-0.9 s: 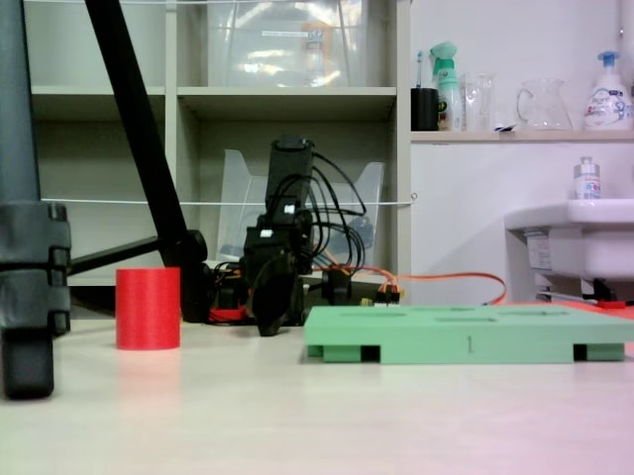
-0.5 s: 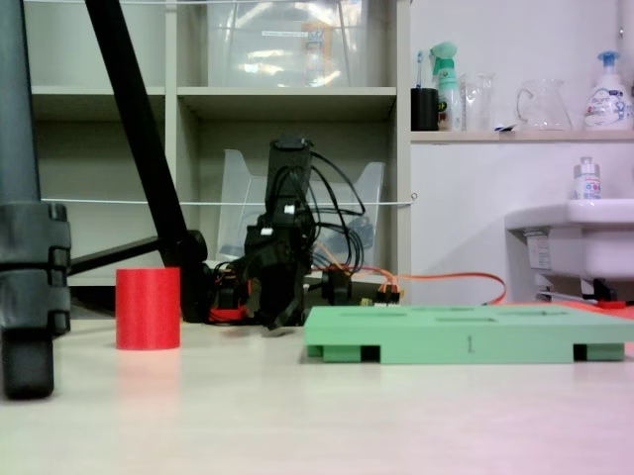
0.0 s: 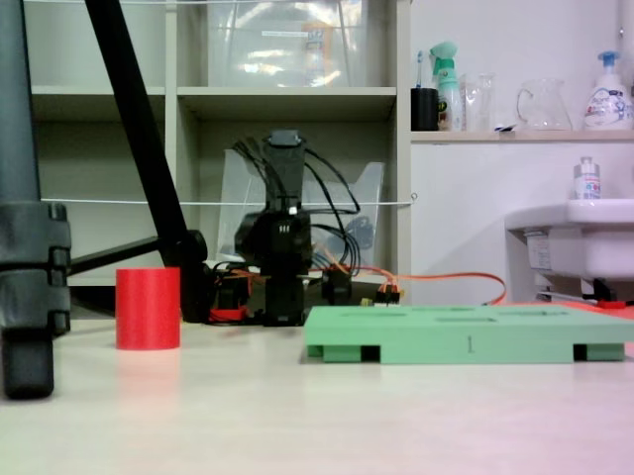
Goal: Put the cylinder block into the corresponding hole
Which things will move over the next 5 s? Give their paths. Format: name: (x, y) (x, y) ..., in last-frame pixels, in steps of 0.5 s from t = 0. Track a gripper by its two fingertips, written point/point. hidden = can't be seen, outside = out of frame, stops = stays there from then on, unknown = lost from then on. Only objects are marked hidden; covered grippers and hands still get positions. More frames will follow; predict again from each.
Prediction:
red cylinder block: (148, 308) (148, 308) (148, 308) (148, 308) (151, 308) (152, 309) (179, 304) (250, 291) (322, 279) (370, 280) (373, 303)
gripper: (254, 256)/(295, 255) (214, 283)/(280, 283) (155, 293)/(218, 294) (121, 315)/(182, 315) (126, 305)/(185, 304) (114, 288)/(175, 286) (135, 291)/(190, 289) (271, 224)/(330, 223) (343, 229)/(395, 229) (354, 250)/(406, 249) (358, 285)/(410, 283)

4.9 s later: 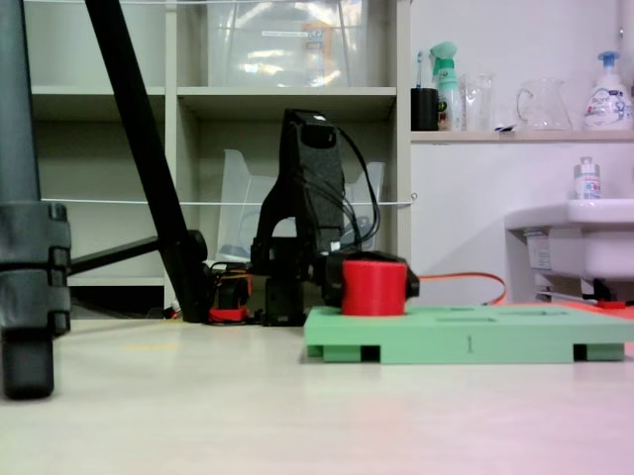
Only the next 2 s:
gripper: (359, 283)/(410, 282) (326, 225)/(384, 235) (313, 250)/(316, 298) (271, 259)/(272, 302) (271, 307)/(274, 338)

